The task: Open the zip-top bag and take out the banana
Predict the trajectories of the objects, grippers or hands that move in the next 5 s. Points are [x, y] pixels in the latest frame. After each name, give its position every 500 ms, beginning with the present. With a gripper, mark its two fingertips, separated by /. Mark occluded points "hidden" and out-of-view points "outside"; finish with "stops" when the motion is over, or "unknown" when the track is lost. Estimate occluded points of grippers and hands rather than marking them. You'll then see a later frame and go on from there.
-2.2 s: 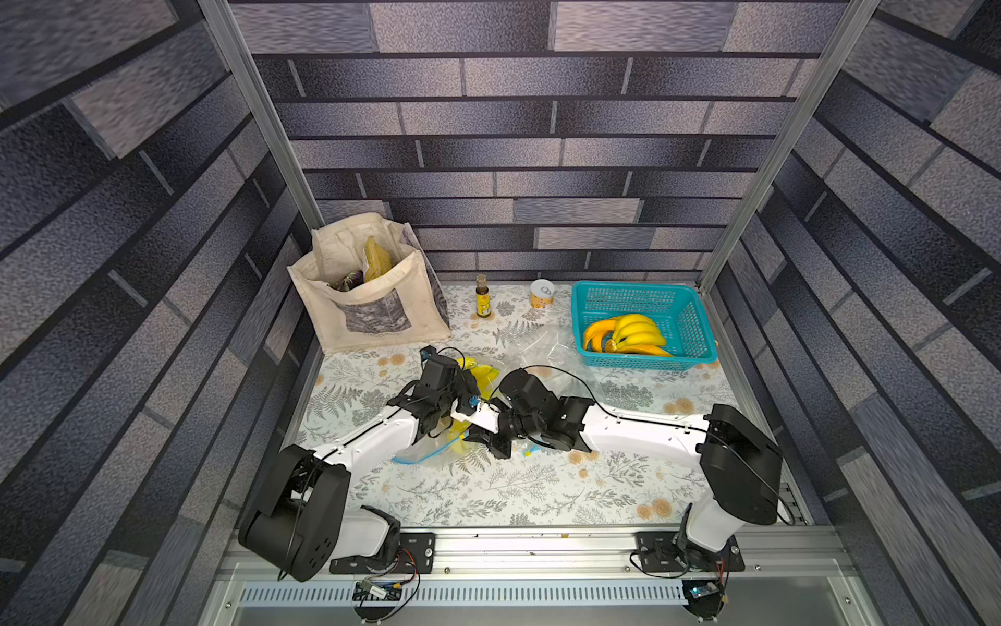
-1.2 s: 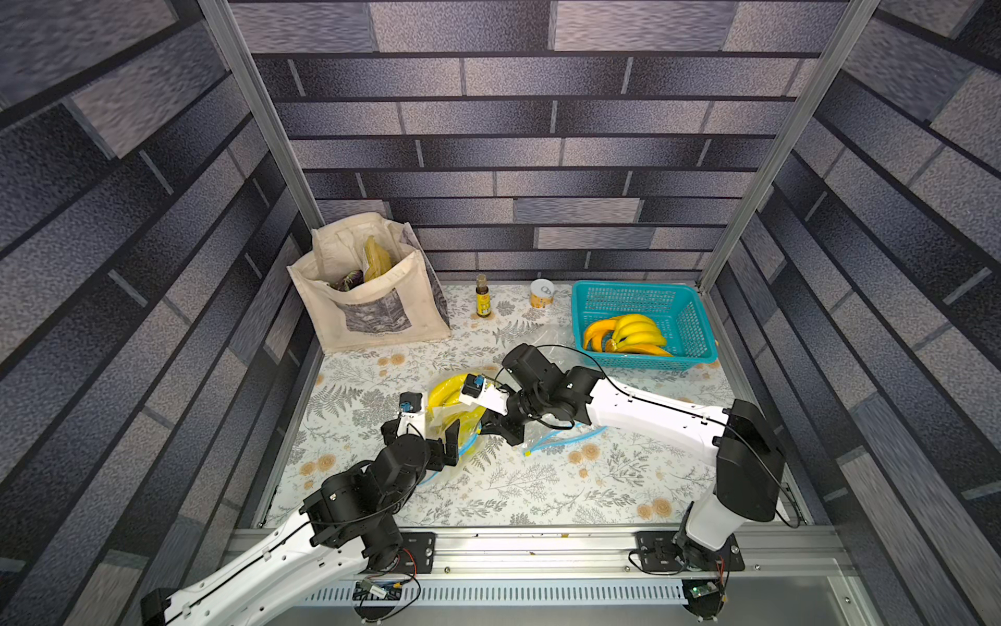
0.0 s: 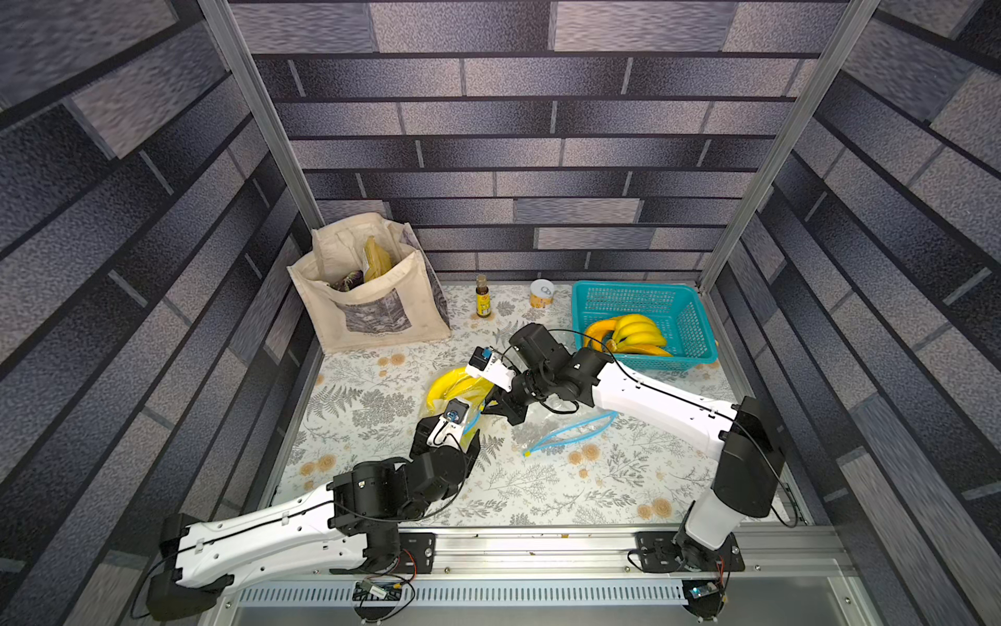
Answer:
robot's left gripper: [446, 416]/[478, 433] [447, 412]/[480, 427] [453, 415]/[473, 424] [458, 414]/[462, 416] [460, 415]/[461, 415] [458, 417]/[458, 417] [456, 417]/[457, 417] [449, 414]/[460, 417] [455, 401]/[465, 405] [461, 400]/[471, 404] [468, 402]/[476, 406]

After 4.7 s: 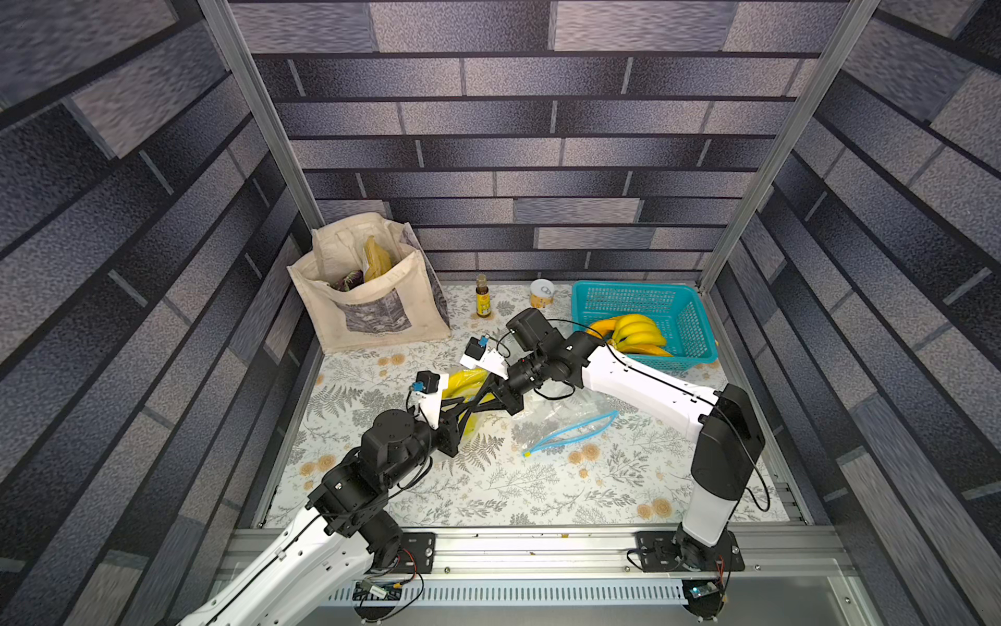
clear zip-top bag with blue seal: [468, 399] [470, 398] [473, 398] [474, 398] [474, 399] [475, 400] [477, 399] [480, 395] [484, 391] [491, 388] [500, 385]
yellow banana: [468, 404] [470, 402] [472, 402] [472, 402] [473, 403] [473, 405] [475, 404] [479, 401] [482, 399] [488, 396] [496, 393]
yellow banana: [468, 418] [469, 417] [470, 416] [471, 416] [471, 417] [472, 417] [474, 416] [478, 411] [482, 406] [486, 402] [491, 400]
robot's left gripper: [466, 401]/[475, 405] [467, 400]/[475, 405] [471, 403]/[476, 407] [470, 403]/[477, 408] [472, 404]/[477, 407] [472, 405]/[475, 407] [472, 409]/[474, 411] [468, 408]/[471, 410] [469, 422]/[472, 424] [472, 437]/[475, 439] [468, 442]/[476, 446]
robot's right gripper: [471, 410]/[471, 410] [472, 412]/[472, 412] [472, 417]/[472, 417] [474, 417]/[474, 416] [474, 416]/[474, 416] [474, 414]/[474, 414] [477, 414]/[477, 414] [481, 404]/[481, 404] [511, 371]/[511, 371] [532, 360]/[532, 360] [540, 353]/[540, 353]

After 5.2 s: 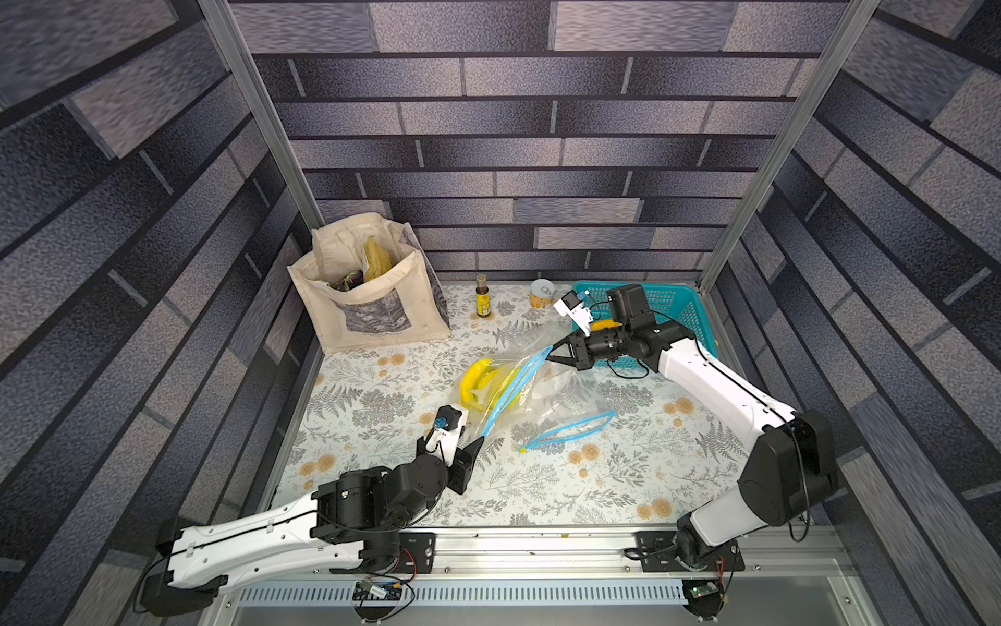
robot's left gripper: [466, 431]/[484, 441] [488, 397]/[507, 407] [493, 408]/[508, 416] [492, 415]/[505, 422] [495, 426]/[503, 431] [497, 429]/[497, 429] [510, 432]/[510, 433] [512, 431]/[512, 431] [513, 425]/[513, 426] [505, 418]/[506, 419] [494, 422]/[495, 422]
robot's right gripper: [542, 356]/[543, 356] [539, 361]/[539, 361] [539, 361]/[539, 360] [539, 359]/[539, 359] [539, 356]/[540, 356] [547, 373]/[547, 372] [569, 412]/[579, 406] [547, 424]/[554, 413] [526, 409]/[534, 399] [519, 419]/[525, 410] [519, 434]/[527, 423]

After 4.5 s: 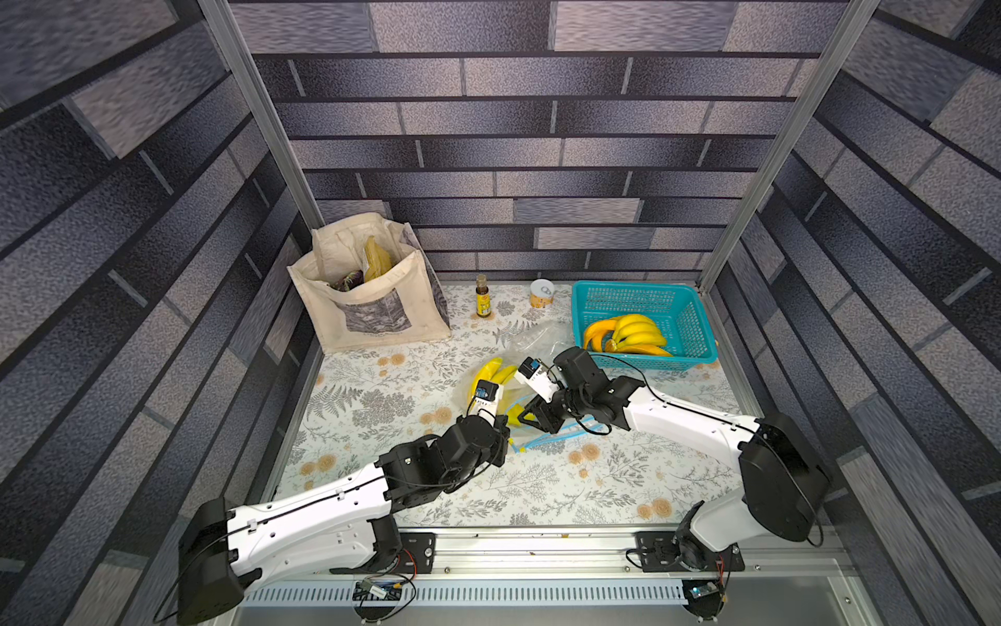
yellow banana: [507, 405] [500, 408] [494, 410] [488, 414] [486, 418] [485, 422] [485, 427] [487, 435] [497, 449] [518, 444] [557, 370]
yellow banana: [500, 410] [497, 413] [493, 416] [490, 420] stops
robot's left gripper: [505, 418]/[506, 419] [494, 422]/[495, 422] [481, 429]/[482, 429] [477, 431]/[477, 431] [472, 434]/[473, 434] stops
robot's right gripper: [519, 419]/[525, 410] [519, 434]/[527, 423] [500, 423]/[508, 413] [507, 434]/[516, 424] [505, 436]/[512, 428] [505, 442]/[510, 436] [506, 448]/[512, 442] [505, 447]/[510, 441] [521, 463]/[524, 457] [544, 474]/[545, 468] [579, 390]/[584, 387]

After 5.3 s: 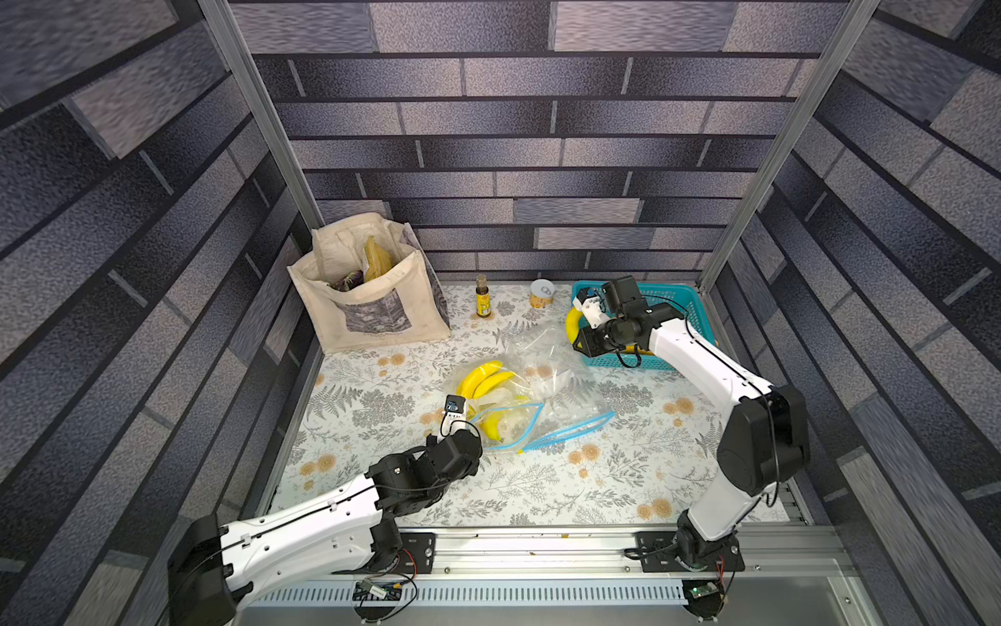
yellow banana: [572, 326] [583, 322] [593, 319] stops
robot's right gripper: [576, 346]/[583, 344] [590, 320]/[599, 319] [593, 326]/[611, 324] [542, 418]/[557, 407] [509, 438]/[524, 426] [492, 429]/[507, 419] [490, 426]/[501, 419] [492, 430]/[501, 424] [495, 431]/[502, 427] [492, 441]/[503, 433] [493, 445]/[501, 438]

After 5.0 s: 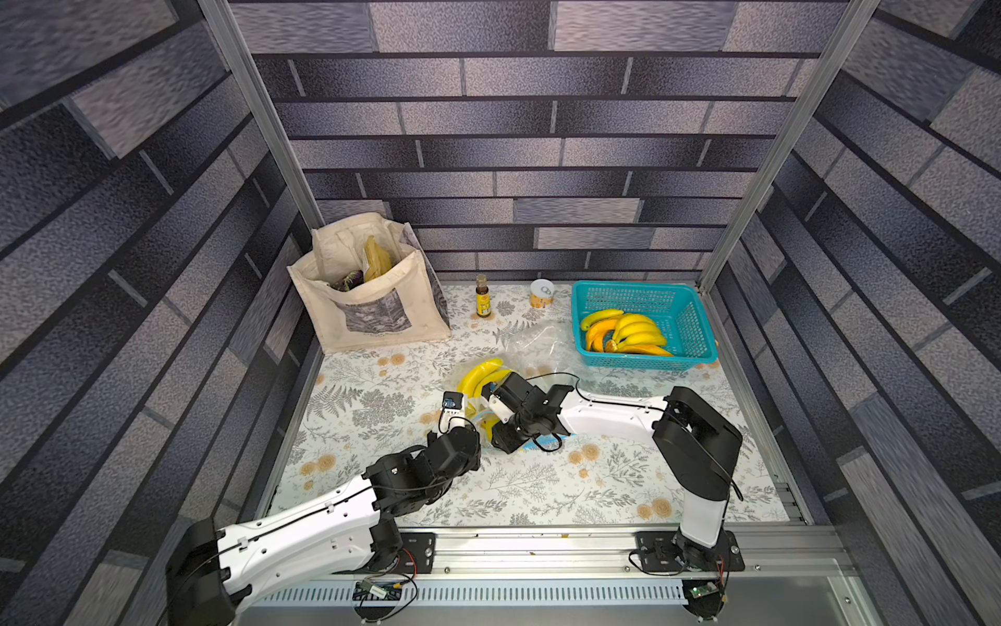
yellow banana: [490, 424] [490, 424] [488, 423] [490, 424] [492, 425] [490, 424] [495, 434] [521, 449] [532, 404] [530, 397] [524, 486]
robot's right gripper: [493, 445]/[501, 438] [492, 445]/[502, 438] [490, 441]/[497, 436] [494, 451]/[500, 447] [496, 449]/[501, 446] [492, 441]/[497, 439] [501, 458]/[505, 456] [534, 481]/[536, 478] [556, 405]/[558, 404] [550, 381]/[550, 381] [557, 384]/[557, 384]

